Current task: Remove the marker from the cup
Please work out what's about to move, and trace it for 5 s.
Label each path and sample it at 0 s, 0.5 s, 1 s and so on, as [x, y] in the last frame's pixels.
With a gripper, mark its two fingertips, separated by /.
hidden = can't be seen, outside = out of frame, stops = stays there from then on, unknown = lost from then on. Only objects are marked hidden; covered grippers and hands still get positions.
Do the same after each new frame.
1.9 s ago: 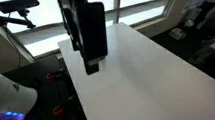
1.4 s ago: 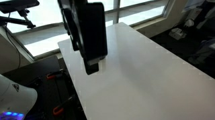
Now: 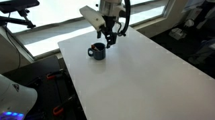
gripper: [108, 47]/[99, 38] [105, 50]/[97, 41] [99, 56]/[92, 47] [99, 57]/[93, 48] [99, 52]/[92, 44] [99, 43]/[92, 35] [105, 47]/[99, 39] [105, 48]/[101, 40] [105, 48]/[101, 40] [101, 44]/[97, 35] [96, 46]/[90, 37]

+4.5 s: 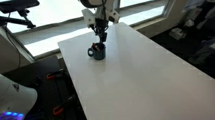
gripper: [101, 44]/[97, 36] [96, 45]/[91, 37] [97, 52]/[90, 44] [97, 51]/[90, 43] [95, 50]/[87, 42] [94, 46]/[86, 39] [94, 47]/[85, 40] [102, 45]/[91, 40] [106, 29]/[93, 27] [106, 30]/[92, 28] [104, 35]/[91, 34]

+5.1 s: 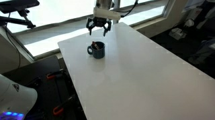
gripper: [104, 36]/[91, 35] [102, 38]/[90, 37] [103, 41]/[92, 41] [106, 38]/[96, 39] [106, 39]/[95, 40] [104, 41]/[93, 42] [102, 42]/[93, 42] [101, 41]/[94, 42] [103, 41]/[92, 41] [105, 38]/[93, 39] [104, 36]/[92, 37]

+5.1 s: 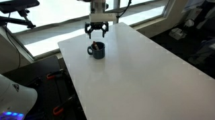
gripper: [103, 37]/[91, 38] [101, 38]/[89, 40] [99, 42]/[89, 43] [98, 44]/[90, 45] [98, 48]/[91, 48] stops

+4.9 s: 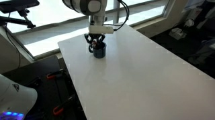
marker with orange cap: [96, 48] [96, 48] [96, 48] [98, 47] [100, 48] [100, 48] [100, 48] stops
gripper: [96, 47]/[92, 48] [99, 46]/[89, 47] [96, 47]/[91, 47] [98, 45]/[89, 46] [100, 43]/[88, 43] [102, 40]/[90, 40] [105, 40]/[93, 38] [106, 45]/[96, 42] [106, 46]/[95, 43] [104, 47]/[98, 46] [102, 48]/[100, 47]

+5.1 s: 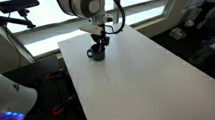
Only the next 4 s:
marker with orange cap: [100, 50] [100, 49] [100, 47] [101, 42] [103, 37] [106, 30] [114, 32] [121, 47] [117, 61]
dark blue mug: [97, 53] [97, 52] [98, 51] [100, 50] stops
gripper: [102, 48]/[100, 47] [102, 48]/[100, 47] [102, 45]/[100, 44] [103, 39]/[101, 39] [105, 36]/[102, 35] [108, 27]/[105, 27] [115, 25]/[112, 25] [124, 45]/[121, 45] [119, 62]/[116, 61]

